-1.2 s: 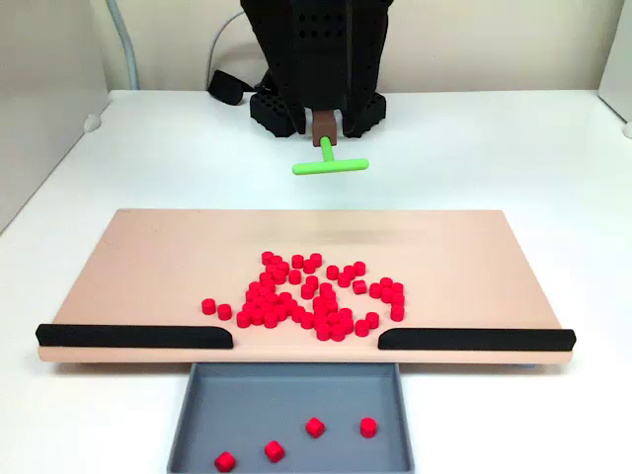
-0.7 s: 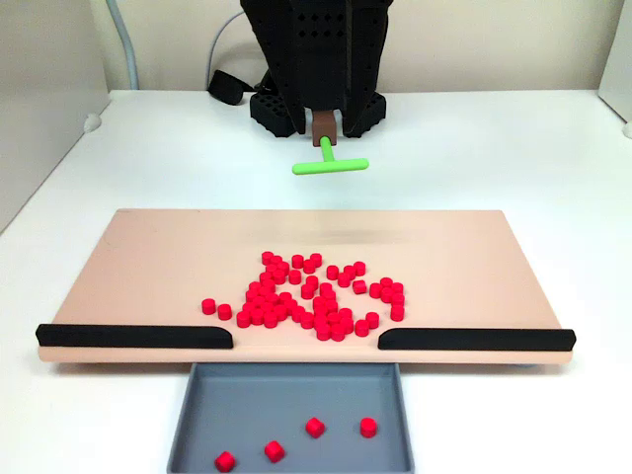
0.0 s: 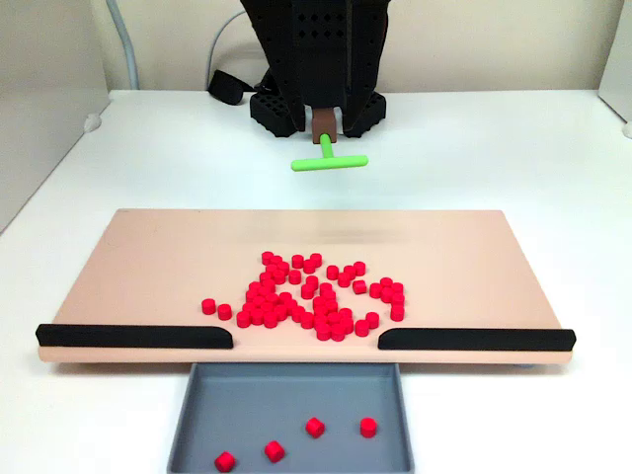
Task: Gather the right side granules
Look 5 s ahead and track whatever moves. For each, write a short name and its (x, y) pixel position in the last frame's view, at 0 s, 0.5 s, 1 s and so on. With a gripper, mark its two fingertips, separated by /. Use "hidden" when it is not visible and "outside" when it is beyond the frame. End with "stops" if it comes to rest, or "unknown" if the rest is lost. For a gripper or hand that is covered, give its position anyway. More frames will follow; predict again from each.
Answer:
green T-shaped pusher with brown handle: (327, 143) (325, 141) (322, 138) (320, 139) (288, 147) (241, 173) (193, 202) (144, 232) (144, 262) (146, 285) (152, 289)
gripper: (312, 125)/(326, 125) (312, 121)/(326, 121) (308, 121)/(322, 121) (305, 121)/(319, 121) (276, 131)/(290, 130) (198, 141)/(212, 138) (132, 182)/(141, 177) (95, 227)/(105, 221) (92, 259)/(102, 252) (93, 288)/(103, 280) (107, 298)/(116, 289)

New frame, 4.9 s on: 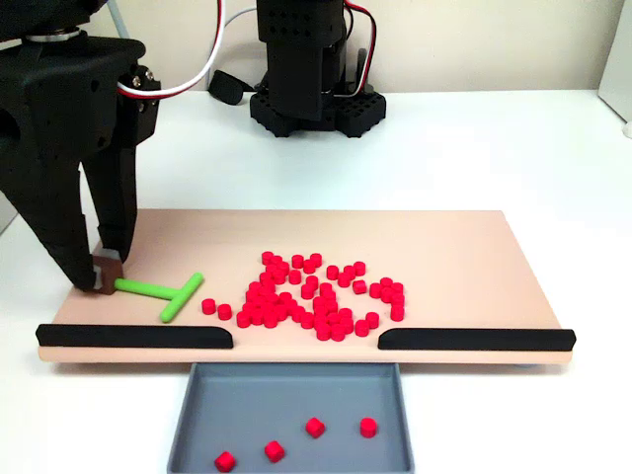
green T-shaped pusher with brown handle: (147, 288) (169, 293) (187, 297) (197, 298) (206, 298) (214, 298) (223, 286) (238, 223) (254, 160) (297, 126) (302, 135)
pile of red granules: (309, 296) (311, 296) (313, 296) (316, 296) (318, 297) stops
gripper: (102, 296)/(111, 287) (123, 303)/(131, 294) (148, 307)/(155, 298) (161, 307)/(168, 298) (176, 310)/(184, 300) (187, 311)/(194, 302) (159, 301)/(167, 292) (109, 251)/(120, 244) (212, 154)/(227, 153) (295, 111)/(309, 112) (296, 118)/(310, 119)

